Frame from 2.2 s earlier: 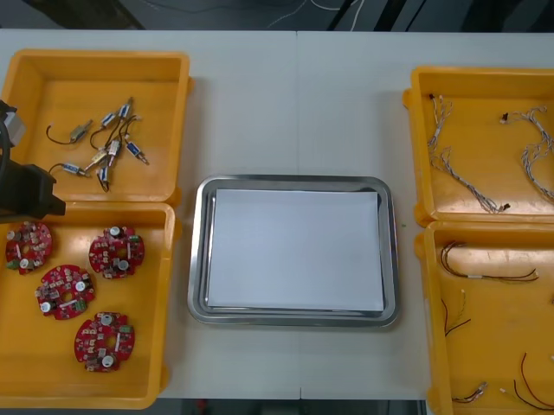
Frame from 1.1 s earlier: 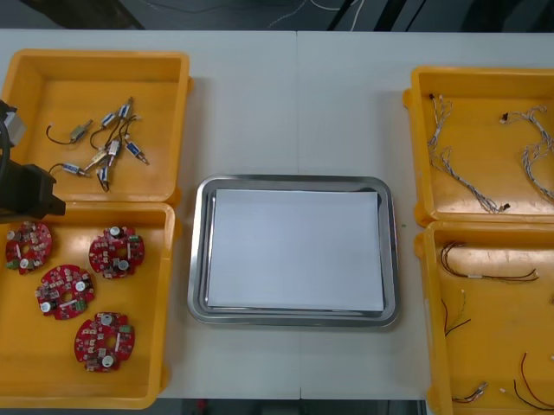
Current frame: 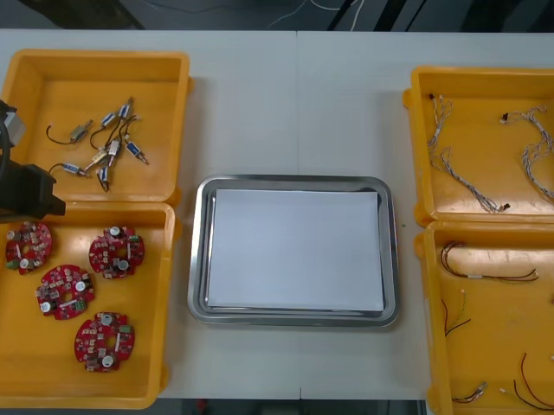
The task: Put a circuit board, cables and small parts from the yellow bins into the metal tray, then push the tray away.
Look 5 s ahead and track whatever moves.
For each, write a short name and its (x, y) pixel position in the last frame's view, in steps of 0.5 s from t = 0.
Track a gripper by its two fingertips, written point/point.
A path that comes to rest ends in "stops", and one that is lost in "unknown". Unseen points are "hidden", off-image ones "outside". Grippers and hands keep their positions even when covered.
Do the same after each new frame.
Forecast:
robot's left gripper: (61, 211)/(28, 215) (61, 211)/(28, 215) (61, 211)/(28, 215) (61, 211)/(28, 215) (60, 216)/(27, 220) (58, 220)/(25, 223) (59, 244)/(27, 250) (61, 269)/(31, 278) (69, 283)/(40, 293) (82, 292)/(52, 301) (89, 294)/(60, 303)

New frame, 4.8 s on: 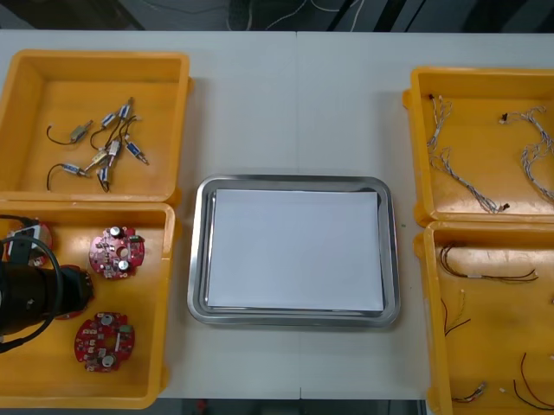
round red circuit board: (65, 292) (65, 292) (65, 292) (59, 292) (52, 292) (43, 281) (47, 251) (75, 215) (128, 197) (182, 206) (212, 229)
multicolored wire harness: (544, 389) (544, 389) (544, 389) (544, 389) (544, 389) (543, 387) (542, 386) (537, 381) (525, 362) (512, 340) (508, 332)
robot's left gripper: (87, 293)/(58, 302) (94, 298)/(66, 307) (91, 305)/(71, 310) (83, 308)/(79, 309) (71, 309)/(67, 310) (52, 307)/(48, 308) (49, 285)/(45, 285) (70, 242)/(67, 242) (128, 231)/(125, 230) (185, 239)/(181, 237) (212, 262)/(209, 261)
robot's right gripper: outside (552, 361)/outside outside (541, 363)/outside (541, 365)/outside (549, 360)/(550, 360) outside outside (543, 311)/(545, 311) (528, 279)/(529, 279) (521, 275)/(523, 274)

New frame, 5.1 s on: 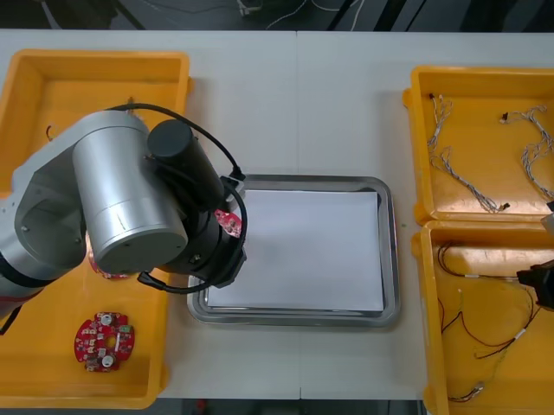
round red circuit board: (216, 234) (231, 253) (235, 262) (239, 265) (241, 267) stops
robot's left gripper: (218, 266)/(215, 264) (234, 280)/(231, 279) (240, 293)/(237, 291) (242, 294)/(239, 292) (250, 295)/(241, 291) (259, 296)/(233, 284) (256, 275)/(229, 266) (242, 249)/(213, 243) (205, 204)/(173, 202) (161, 171)/(129, 176) (134, 153)/(104, 155)
robot's right gripper: (517, 276)/(527, 272) (512, 283)/(535, 273) (546, 279)/outside outside outside outside (521, 304)/(548, 326) (511, 309)/(536, 330) (508, 319)/(533, 341) (509, 322)/(534, 344) (510, 325)/(535, 348)

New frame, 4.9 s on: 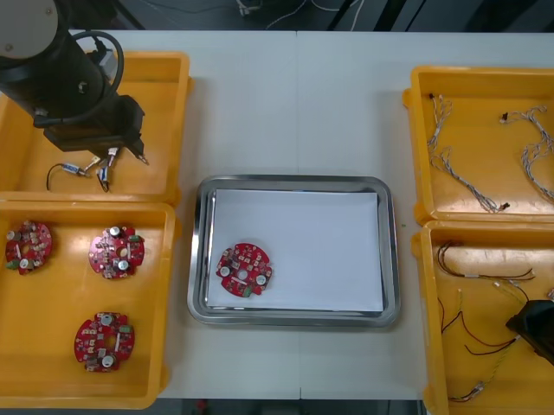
multicolored wire harness: (506, 328) (506, 328) (506, 328) (508, 337) (531, 339) (549, 318) (551, 290) (545, 263) (497, 256) (440, 255) (382, 253)
robot's left gripper: (140, 153)/(109, 157) (118, 161)/(88, 164) (109, 154)/(79, 159) (109, 153)/(81, 158) (108, 161)/(81, 165) (110, 171)/(84, 171) (119, 174)/(93, 175) (123, 177)/(98, 177) (123, 180)/(99, 180) (116, 179)/(107, 180) (119, 178)/(111, 178)
robot's right gripper: (510, 326)/(535, 348) (505, 325)/(529, 347) (512, 328)/(520, 335) (515, 336)/(516, 337) outside outside outside outside (496, 230)/(496, 229) (437, 232)/(437, 231) (378, 240)/(378, 239)

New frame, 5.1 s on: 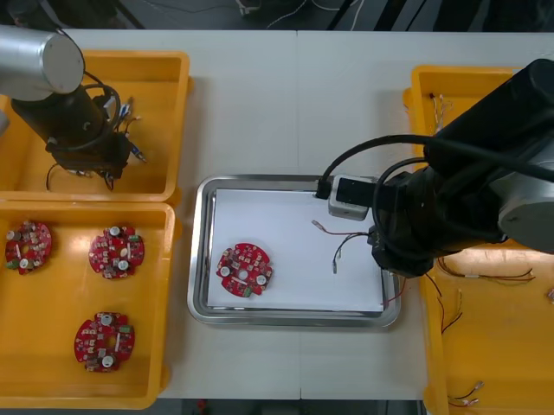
multicolored wire harness: (370, 252) (361, 261) (351, 270) (341, 277) (334, 280) stops
small solenoid with black lead: (106, 173) (102, 157) (97, 140) (98, 126) (124, 124) (153, 127) (158, 129) (169, 137) (191, 173) (218, 201) (232, 211)
robot's left gripper: (120, 177)/(112, 177) (109, 156)/(100, 155) (101, 142)/(91, 140) (108, 122)/(99, 120) (136, 122)/(127, 120) (167, 125)/(157, 125) (169, 126)/(160, 126) (177, 131)/(167, 130) (202, 174)/(192, 173) (231, 203)/(221, 202) (241, 212)/(232, 212)
robot's right gripper: (371, 239)/(372, 238) (358, 243)/(358, 242) (344, 251)/(344, 250) (335, 262)/(335, 261) (328, 266)/(328, 264) (331, 276)/(332, 248) (359, 264)/(361, 232) (388, 205)/(398, 173) (432, 176)/(453, 149) (499, 152)/(527, 136) (552, 149)/outside

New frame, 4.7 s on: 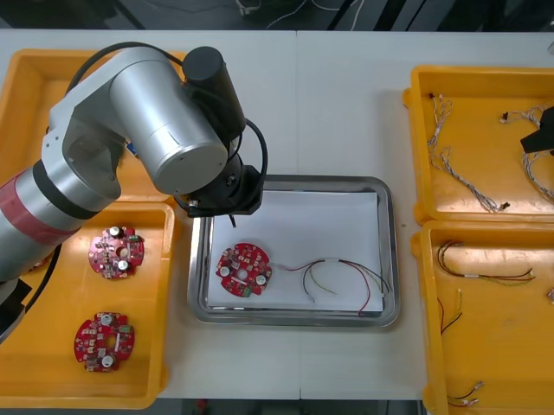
robot's left gripper: (239, 207)/(230, 207) (241, 215)/(232, 215) (241, 221)/(231, 221) (253, 217)/(227, 217) (249, 216)/(221, 217) (226, 190)/(196, 195) (176, 151)/(147, 161) (122, 130)/(93, 144) (93, 127)/(66, 144) (81, 130)/(55, 148) (73, 135)/(51, 154)
robot's right gripper: (524, 147)/outside outside outside outside outside (545, 167)/outside (536, 174)/outside (526, 185)/(549, 176) (522, 190)/(544, 181) stops

